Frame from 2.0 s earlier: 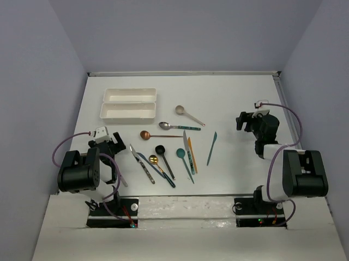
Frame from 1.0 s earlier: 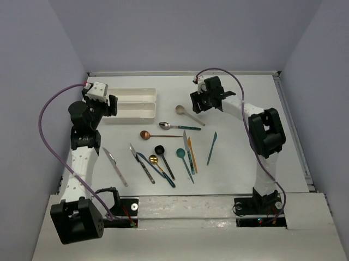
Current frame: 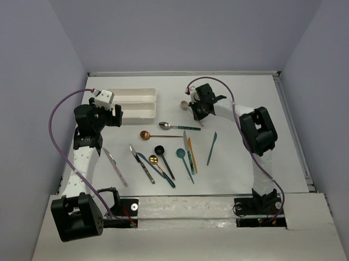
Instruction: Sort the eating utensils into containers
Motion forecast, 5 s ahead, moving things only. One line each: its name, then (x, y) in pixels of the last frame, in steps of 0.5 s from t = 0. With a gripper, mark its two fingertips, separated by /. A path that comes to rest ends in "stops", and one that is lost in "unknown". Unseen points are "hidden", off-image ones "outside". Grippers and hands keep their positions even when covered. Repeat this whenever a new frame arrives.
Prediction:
beige spoon: (191, 113) (170, 108) (146, 103) (142, 98) (125, 94) (130, 108) (131, 112) stops
silver spoon with teal handle: (179, 127) (179, 127) (179, 127) (179, 127) (179, 127) (179, 127) (179, 127) (179, 127) (179, 127) (182, 122) (185, 117)
robot's left gripper: (108, 107)/(123, 111) (114, 106)/(127, 112) (116, 101)/(130, 108) (127, 102)/(138, 107) (102, 94)/(119, 97) (92, 97)/(111, 97) (92, 96)/(112, 96) (84, 111)/(105, 113) (80, 135)/(100, 137) stops
robot's right gripper: (195, 118)/(195, 118) (188, 103)/(188, 103) (152, 108)/(153, 108) (148, 106)/(148, 106) (130, 96)/(130, 96) (135, 108)/(135, 108) (135, 112)/(136, 104) (168, 104)/(177, 88) (182, 132)/(189, 121) (181, 129)/(186, 122) (187, 121)/(187, 120)

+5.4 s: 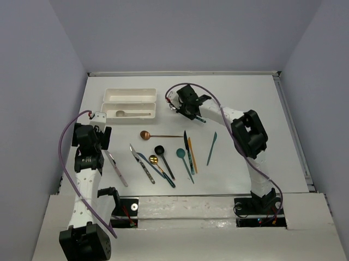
silver spoon with teal handle: (187, 113) (165, 113) (144, 114) (128, 115) stops
copper spoon: (160, 135) (160, 135) (160, 135) (160, 135) (160, 135) (160, 135) (160, 135) (161, 135) (167, 128) (149, 104) (136, 106)
robot's left gripper: (80, 135)/(100, 138) (78, 135)/(98, 136) (77, 134)/(98, 134) (78, 134)/(98, 134) (79, 134)/(99, 135) (79, 136)/(99, 136) (79, 136)/(99, 136) (79, 136)/(100, 137) (79, 136)/(99, 137) (74, 137)/(95, 136) (73, 138)/(93, 137)
robot's right gripper: (190, 114)/(191, 114) (131, 85)/(131, 84) (133, 113)/(133, 112) (137, 114)/(140, 104) (156, 117)/(163, 106) (161, 139)/(165, 128) (156, 141)/(159, 131) (158, 137)/(158, 137) (166, 132)/(166, 132) (148, 106)/(148, 106) (127, 103)/(127, 103)

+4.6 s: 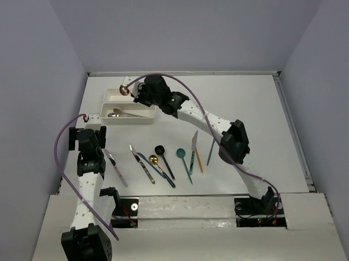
copper spoon: (142, 96) (133, 110) (132, 114) (132, 114) (132, 114) (132, 114) (132, 114) hidden hidden (132, 114) (132, 114)
black spoon: (165, 161) (165, 161) (165, 161) (165, 161) (165, 161) (164, 157) (135, 101) (134, 107) (131, 113) stops
robot's right gripper: (136, 96)/(136, 96) (128, 108)/(128, 108) (129, 113)/(134, 102) (154, 144)/(166, 135) (164, 170)/(172, 164) (168, 163)/(168, 163) (141, 102)/(141, 102) (135, 105)/(135, 105) (132, 109)/(132, 104) (137, 112)/(139, 105) (174, 152)/(183, 145)

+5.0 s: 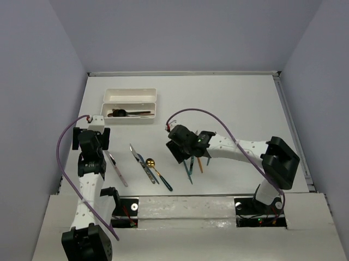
teal plastic spoon: (184, 165) (183, 164) (179, 161) (149, 127) (134, 107) (135, 112) stops
orange plastic knife: (197, 155) (202, 154) (206, 152) hidden hidden hidden hidden (207, 145) stops
robot's right gripper: (177, 156)/(186, 150) (180, 166)/(186, 162) (178, 161)/(178, 161) (135, 103)/(135, 103) (129, 103)/(129, 103) (131, 108)/(133, 100) (137, 139)/(147, 123) (159, 179)/(165, 173) (162, 178)/(165, 176) (164, 173)/(165, 173) (146, 116)/(147, 115)

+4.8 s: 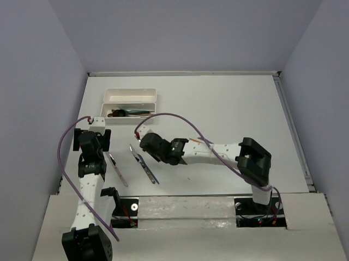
gold spoon with dark green handle: hidden (125, 94) (128, 104) (130, 113) stops
steel knife with pink handle: (115, 167) (115, 167) (115, 167) (115, 167) (115, 167) (115, 167) hidden (117, 175) (130, 177) (131, 178) (139, 174)
robot's left gripper: (79, 139)/(99, 139) (79, 139)/(98, 140) (78, 139)/(98, 140) (78, 139)/(98, 140) (72, 137)/(93, 137) (62, 126)/(85, 123) (60, 120)/(85, 118) (63, 120)/(87, 119) (66, 122)/(91, 121) (68, 122)/(92, 122) (71, 122)/(95, 122)
robot's right gripper: (157, 150)/(158, 149) (128, 93)/(129, 92) (130, 112)/(130, 111) (133, 114)/(136, 103) (106, 152)/(114, 143) (116, 178)/(123, 171) (117, 180)/(121, 177) (126, 182)/(126, 182) (147, 189)/(148, 188) (146, 188)/(146, 188) (153, 181)/(153, 181)

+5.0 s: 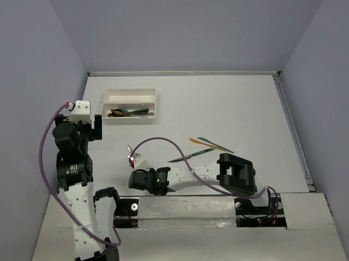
steel knife with pink handle: (139, 174) (139, 130) (128, 104) (118, 99) (114, 97) (111, 98) (113, 95) (114, 85) (125, 74) (119, 79) (115, 83)
robot's left gripper: (71, 122)/(95, 122) (81, 119)/(103, 122) (106, 108)/(124, 116) (110, 106)/(124, 110) (112, 106)/(122, 107) (119, 107)/(120, 107) (120, 103)/(121, 103) (115, 83)/(116, 82) (132, 72)/(132, 71) (125, 76)/(125, 75) (121, 84)/(122, 83)
robot's right gripper: (153, 181)/(153, 181) (153, 145)/(153, 145) (131, 114)/(131, 114) (126, 116)/(126, 116) (123, 115)/(123, 115) (119, 116)/(119, 116) (121, 115)/(129, 109) (148, 113)/(157, 108) (157, 119)/(165, 115) (160, 121)/(168, 118) (160, 118)/(169, 115)

